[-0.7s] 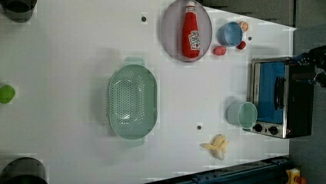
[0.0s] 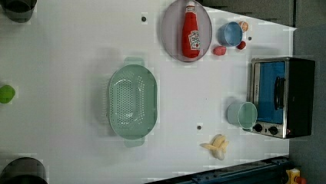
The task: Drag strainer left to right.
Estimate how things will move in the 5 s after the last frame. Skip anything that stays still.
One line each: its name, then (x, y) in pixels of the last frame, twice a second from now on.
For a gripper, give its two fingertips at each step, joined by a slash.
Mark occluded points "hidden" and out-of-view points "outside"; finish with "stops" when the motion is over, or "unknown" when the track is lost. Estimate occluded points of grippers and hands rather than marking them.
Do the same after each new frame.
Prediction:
green oval strainer: (132, 102) (132, 102) (132, 102) (132, 102) (132, 102) (132, 103) (137, 102) (152, 100) (176, 98) (190, 98) (204, 98)
black two-finger gripper: outside (195, 101)/(213, 129) (160, 95)/(171, 125) (139, 94)/(145, 122) (132, 90)/(135, 116) (132, 87)/(134, 112) (141, 88)/(143, 112) (157, 87)/(159, 110) (178, 86)/(180, 108) (192, 85)/(195, 107) (207, 85)/(210, 106)

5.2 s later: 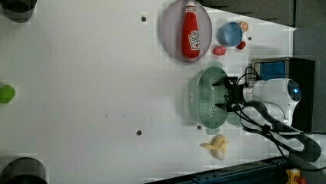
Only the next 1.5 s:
black two-finger gripper: (212, 85)/(215, 105) (218, 87)/(222, 106) (219, 90)/(228, 110) (269, 95)/(277, 117)

